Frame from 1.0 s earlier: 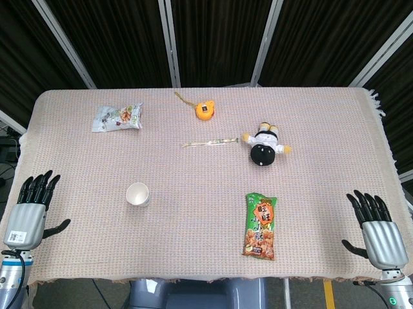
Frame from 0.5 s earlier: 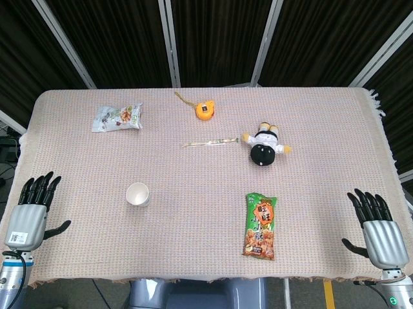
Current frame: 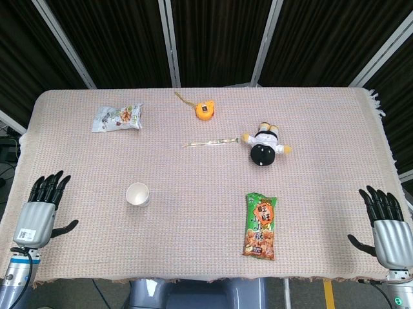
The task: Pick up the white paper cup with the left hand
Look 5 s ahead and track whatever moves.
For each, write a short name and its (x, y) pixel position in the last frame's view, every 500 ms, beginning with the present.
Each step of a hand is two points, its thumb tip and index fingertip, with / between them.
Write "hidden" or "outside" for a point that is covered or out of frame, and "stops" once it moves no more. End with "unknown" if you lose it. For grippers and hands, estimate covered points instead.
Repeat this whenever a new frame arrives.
white paper cup: (138, 194) (138, 194) (138, 194) (138, 195) (145, 196) (158, 196) (151, 198) (146, 195) (145, 195) (146, 199) (165, 203)
left robot hand: (77, 221)/(70, 176) (110, 214)/(115, 170) (130, 212)/(136, 174) (138, 208)/(142, 180) (145, 204)/(146, 184) (158, 205)/(159, 185) (147, 207)/(149, 186) (144, 209)/(146, 178) (147, 208)/(152, 181) (151, 208)/(154, 188) (170, 213)/(171, 193)
right robot hand: (348, 236)/(359, 190) (348, 238)/(358, 192) (348, 238)/(358, 191) (348, 238)/(358, 191) (348, 238)/(357, 191) (346, 239)/(355, 193) (346, 239)/(354, 193) (345, 240)/(353, 194) stops

